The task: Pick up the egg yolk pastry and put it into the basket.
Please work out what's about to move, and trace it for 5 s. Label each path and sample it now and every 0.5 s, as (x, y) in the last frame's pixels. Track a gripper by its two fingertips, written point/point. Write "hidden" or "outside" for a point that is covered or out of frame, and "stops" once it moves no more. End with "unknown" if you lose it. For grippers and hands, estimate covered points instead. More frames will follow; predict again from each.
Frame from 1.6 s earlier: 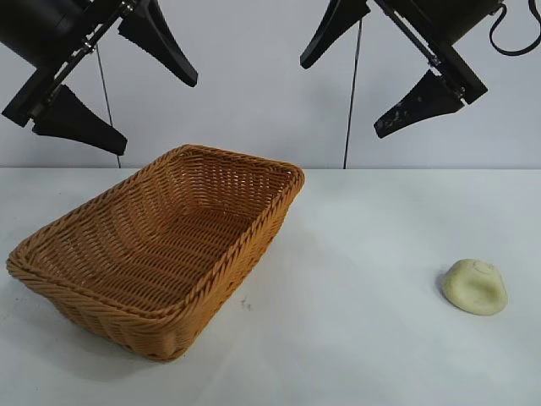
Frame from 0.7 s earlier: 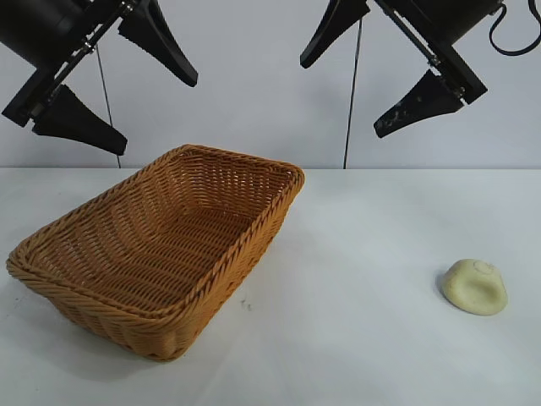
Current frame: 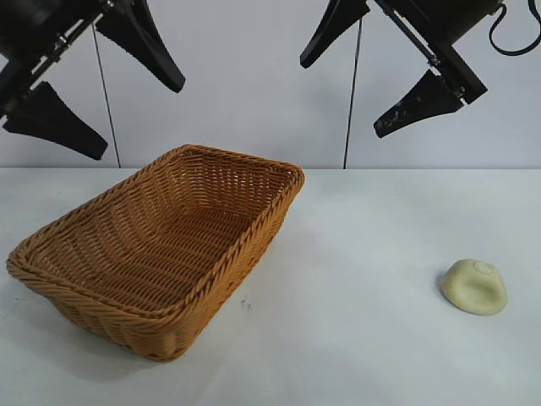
brown wicker basket: (159, 249) (159, 249) (159, 249) (159, 249) (159, 249) (159, 249) (166, 248) (191, 247) (227, 246) (248, 258) (255, 269)
robot's left gripper: (122, 146)/(174, 103) (22, 73)/(93, 21) outside/(66, 155) outside/(64, 194) (3, 315)/(76, 261) (43, 346)/(105, 293) (64, 331)/(92, 306) (70, 289)/(81, 281) (98, 257)/(109, 252) (134, 244)/(144, 242) (142, 265)/(151, 262)

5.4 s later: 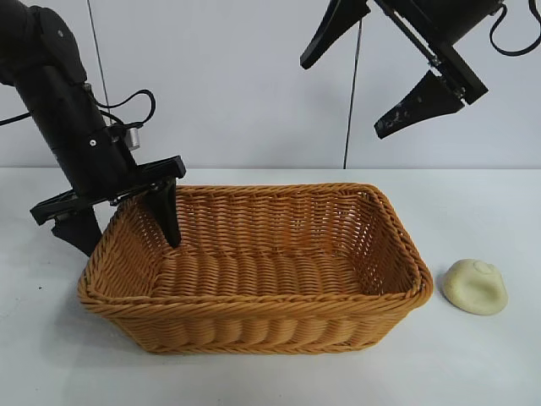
robot's left gripper: (128, 268)/(172, 255) (115, 238)/(168, 225) (38, 164)/(95, 167) outside/(21, 145) outside outside stops
robot's right gripper: (321, 89)/(368, 133) (321, 89)/(368, 133) (321, 89)/(368, 133) (321, 89)/(368, 133) (321, 89)/(368, 133) (321, 89)/(368, 133) (321, 89)/(368, 133) (329, 99)/(377, 139) (424, 147)/(487, 158) (495, 152)/outside (490, 216)/outside

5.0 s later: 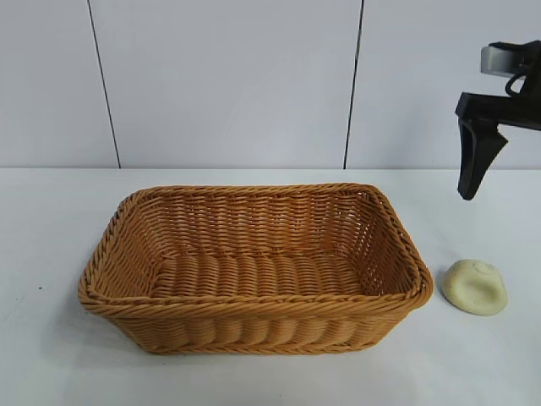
pale yellow egg yolk pastry: (474, 288) (474, 288) (475, 288) (477, 275) (473, 210) (416, 150) (291, 168) (257, 230) (259, 276) stops
robot's right gripper: (490, 209)/outside (469, 251)/(533, 266) (454, 302)/(515, 318) (471, 311)/(494, 317) (476, 226)/(487, 229) (410, 166)/(420, 168) (273, 178)/(284, 180) (247, 249)/(257, 249) (232, 273)/(280, 272) (253, 196)/(307, 188) (327, 148)/(379, 141)

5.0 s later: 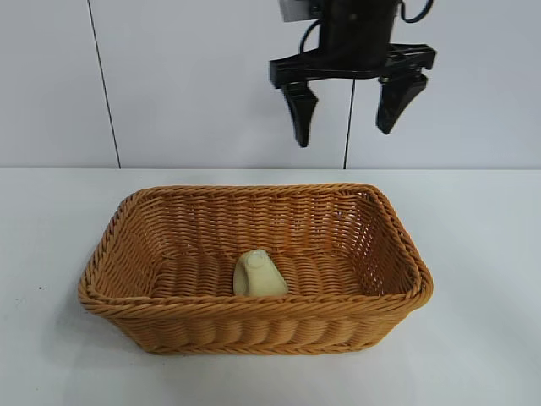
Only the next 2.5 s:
robot's right gripper: (315, 150)/(367, 143) (462, 139)/(518, 137) (481, 140)/(539, 141) outside outside outside

